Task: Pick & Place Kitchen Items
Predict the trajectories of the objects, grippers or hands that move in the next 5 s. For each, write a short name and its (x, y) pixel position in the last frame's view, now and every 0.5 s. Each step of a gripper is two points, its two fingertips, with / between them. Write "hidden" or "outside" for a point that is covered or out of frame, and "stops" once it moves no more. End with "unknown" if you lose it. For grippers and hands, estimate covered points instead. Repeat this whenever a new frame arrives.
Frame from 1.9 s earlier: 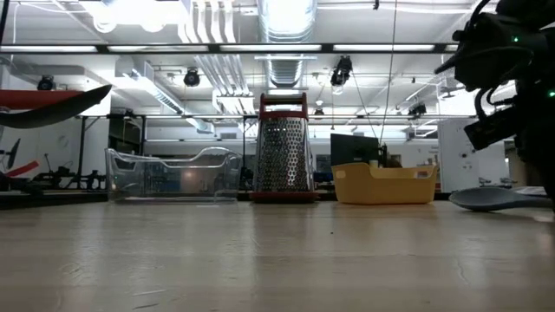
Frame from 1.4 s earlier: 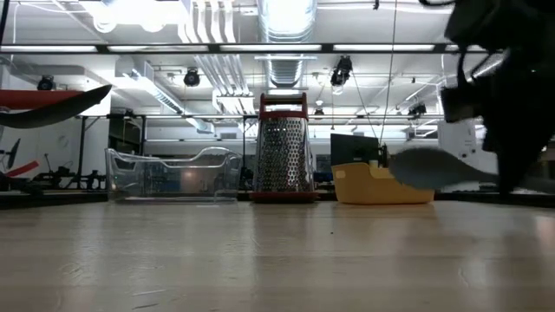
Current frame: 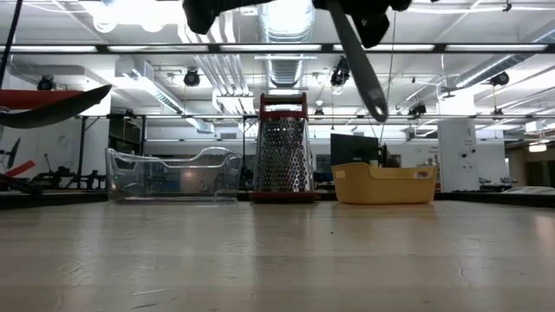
gray serving spoon: (347, 39) (316, 37) (314, 32) (207, 20) hidden (9, 2) (13, 26) (15, 86) (11, 91) stops
robot's right gripper: (317, 1)/(316, 4) outside outside outside (289, 4)/(284, 22) (303, 28)/(296, 45) (303, 26)/(295, 46) (302, 29)/(295, 45) (302, 29)/(296, 45) (302, 32)/(298, 40) (294, 28)/(294, 28)

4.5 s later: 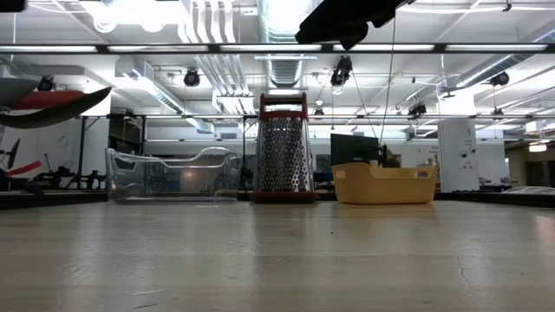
robot's left gripper: outside outside outside (194, 3)/(193, 1) (148, 16)/(147, 15) (134, 20)/(133, 19) (118, 27)/(117, 26) (119, 38)/(115, 36) (122, 53)/(118, 49) stops
robot's right gripper: (302, 32)/(298, 40) (294, 28)/(294, 28) (322, 35)/(322, 35) (368, 45)/(368, 45) (396, 60)/(396, 60) (404, 61)/(404, 61) (413, 65)/(413, 65) (421, 72)/(421, 72) (421, 78)/(421, 78) stops

